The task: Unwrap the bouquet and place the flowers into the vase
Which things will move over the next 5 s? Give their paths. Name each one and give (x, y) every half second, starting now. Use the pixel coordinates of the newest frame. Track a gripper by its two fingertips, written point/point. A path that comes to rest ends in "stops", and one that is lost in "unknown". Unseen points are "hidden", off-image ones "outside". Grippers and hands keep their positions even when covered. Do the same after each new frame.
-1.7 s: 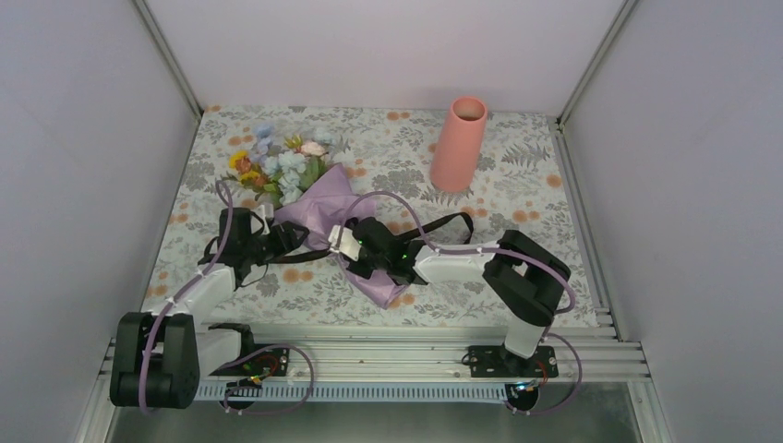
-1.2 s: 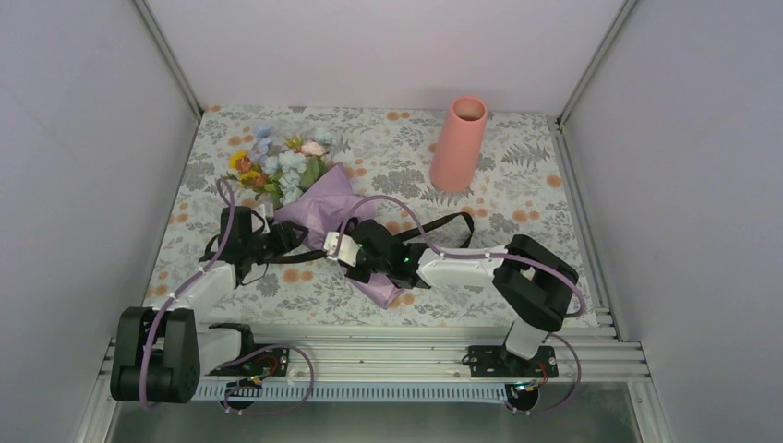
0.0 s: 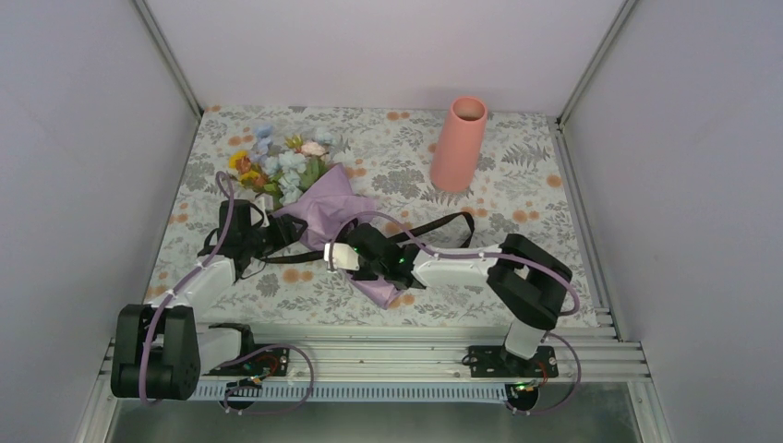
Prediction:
robot's right gripper: (346, 258)/(347, 246) (346, 250)/(347, 239) (341, 245)/(342, 234) (341, 244)/(341, 234) (342, 237)/(342, 236) (344, 233)/(344, 230) (345, 239)/(345, 228) (342, 232)/(342, 231) (339, 237)/(339, 235) (337, 236)/(338, 234) (345, 227)/(349, 221)

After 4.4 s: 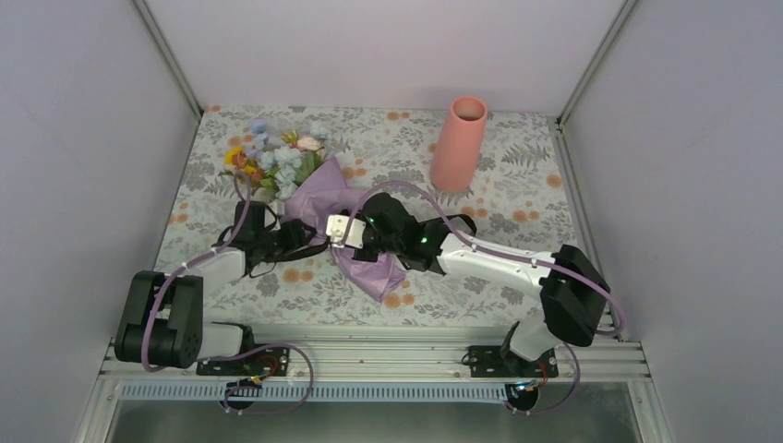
robot's right gripper: (337, 235)/(337, 232) (344, 229)/(346, 226) (334, 231)/(353, 227) (329, 233)/(345, 239) (327, 228)/(343, 236) (328, 222)/(342, 231) (337, 225)/(338, 226) (346, 222)/(346, 222) (344, 231)/(350, 231) (343, 241)/(353, 243) (338, 233)/(347, 237)

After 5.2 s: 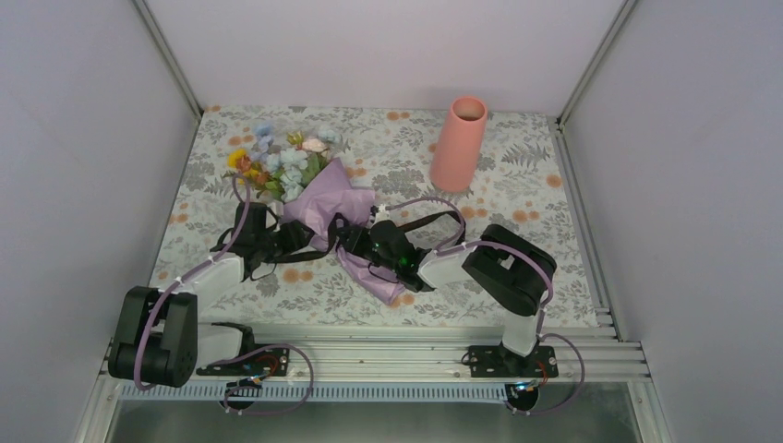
black ribbon: (372, 233) (370, 233) (370, 234) (370, 234) (368, 234) (366, 237) (358, 233) (377, 205) (414, 176) (447, 161) (491, 191)
robot's left gripper: (295, 241)/(313, 231) (295, 245)/(313, 235) (293, 245)/(312, 236) (294, 244)/(312, 235) (294, 246)/(313, 237) (294, 243)/(313, 234) (293, 242)/(312, 233) (292, 242)/(311, 233) (288, 241)/(308, 232) (286, 223)/(309, 215) (293, 214)/(317, 210)
robot's right gripper: (339, 230)/(344, 233) (346, 230)/(348, 231) (351, 227)/(353, 227) (343, 240)/(350, 242) (335, 232)/(338, 233) (343, 232)/(344, 232) (366, 212)/(367, 212) (402, 154)/(403, 154) (455, 89)/(456, 89) (531, 59)/(532, 59) (625, 3)/(627, 4)

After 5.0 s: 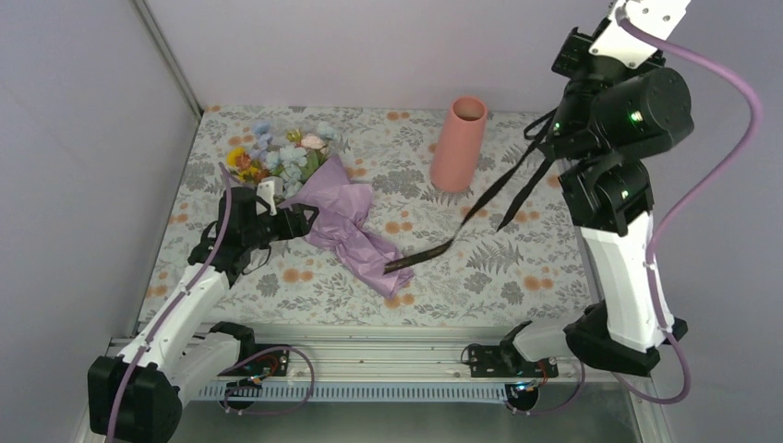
black ribbon: (494, 193) (527, 185) (523, 194) (498, 210) (498, 203) (499, 203) (482, 210) (475, 216) (482, 215) (484, 213) (493, 213)
robot's left gripper: (293, 214)/(317, 210) (293, 213)/(318, 210) (292, 213)/(318, 211) (293, 214)/(318, 212) (291, 215)/(317, 213) (293, 216)/(318, 214) (298, 220)/(323, 218) (305, 224)/(330, 221) stops
robot's right gripper: (625, 3)/(627, 3) outside (571, 76)/(572, 76) (504, 171)/(505, 172) (499, 191)/(499, 191) (484, 190)/(502, 196) (468, 196)/(490, 202) (442, 200)/(461, 202) (395, 224)/(408, 223) (398, 221)/(399, 221) (432, 228)/(433, 228)

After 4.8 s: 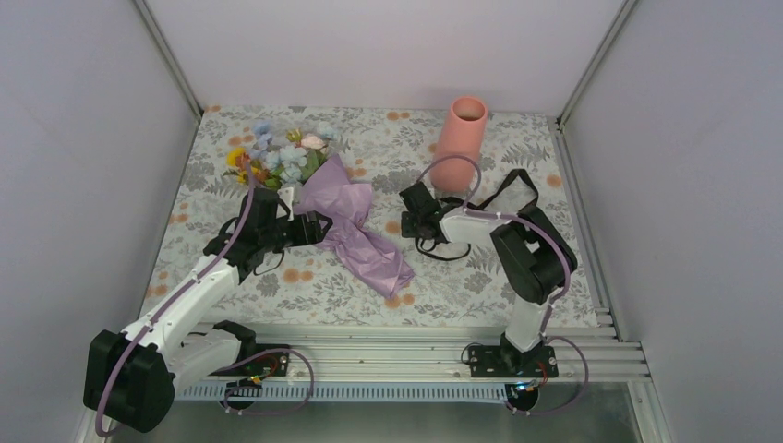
black ribbon: (488, 213) (504, 212) (520, 210) stops
robot's left gripper: (308, 225)/(331, 221) (307, 224)/(331, 221) (313, 229)/(336, 227) (305, 222)/(336, 219) (300, 217)/(333, 214) (299, 218)/(331, 215) (300, 210)/(328, 207) (308, 218)/(332, 215) (312, 222)/(337, 221) (331, 231)/(355, 231) (331, 215)/(356, 217)
robot's right gripper: (414, 224)/(415, 224) (488, 240)/(489, 240) (448, 220)/(462, 224) (392, 244)/(404, 243) (392, 252)/(403, 251) (391, 257)/(394, 256) (372, 265)/(373, 265) (341, 305)/(344, 300) (337, 307)/(342, 296) (335, 308)/(341, 296) (344, 288)/(352, 276)

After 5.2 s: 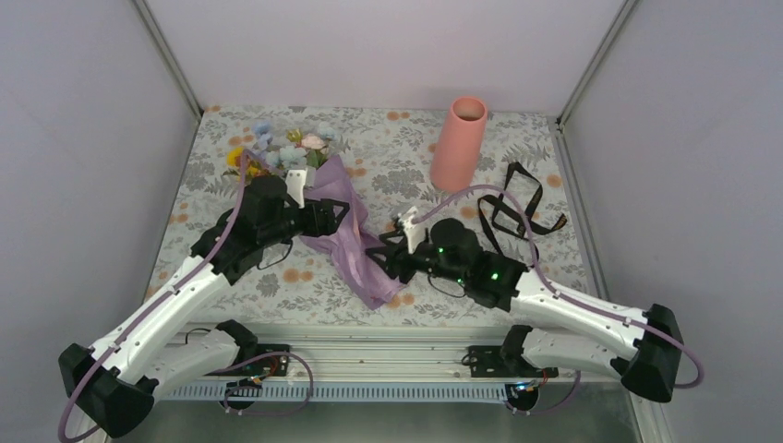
purple and pink wrapping paper: (349, 233) (349, 233) (346, 231) (346, 230) (349, 225) (357, 220) (366, 216) (365, 216) (359, 220) (349, 231) (339, 239)
robot's left gripper: (322, 205)/(348, 206) (308, 223)/(335, 220) (294, 240)/(312, 232) (303, 248)/(320, 239) (305, 243)/(321, 236) (317, 234)/(334, 228) (317, 221)/(336, 215) (295, 207)/(326, 199) (283, 182)/(316, 178) (293, 187)/(317, 186) (308, 218)/(326, 217)
robot's right gripper: (366, 251)/(379, 238) (388, 239)/(402, 232) (376, 251)/(386, 246) (379, 251)/(381, 251) (384, 245)/(385, 244) (401, 236)/(402, 236) (411, 231)/(418, 230) (394, 219)/(406, 217) (362, 247)/(370, 241) (355, 278)/(363, 270) (359, 276)/(368, 268)

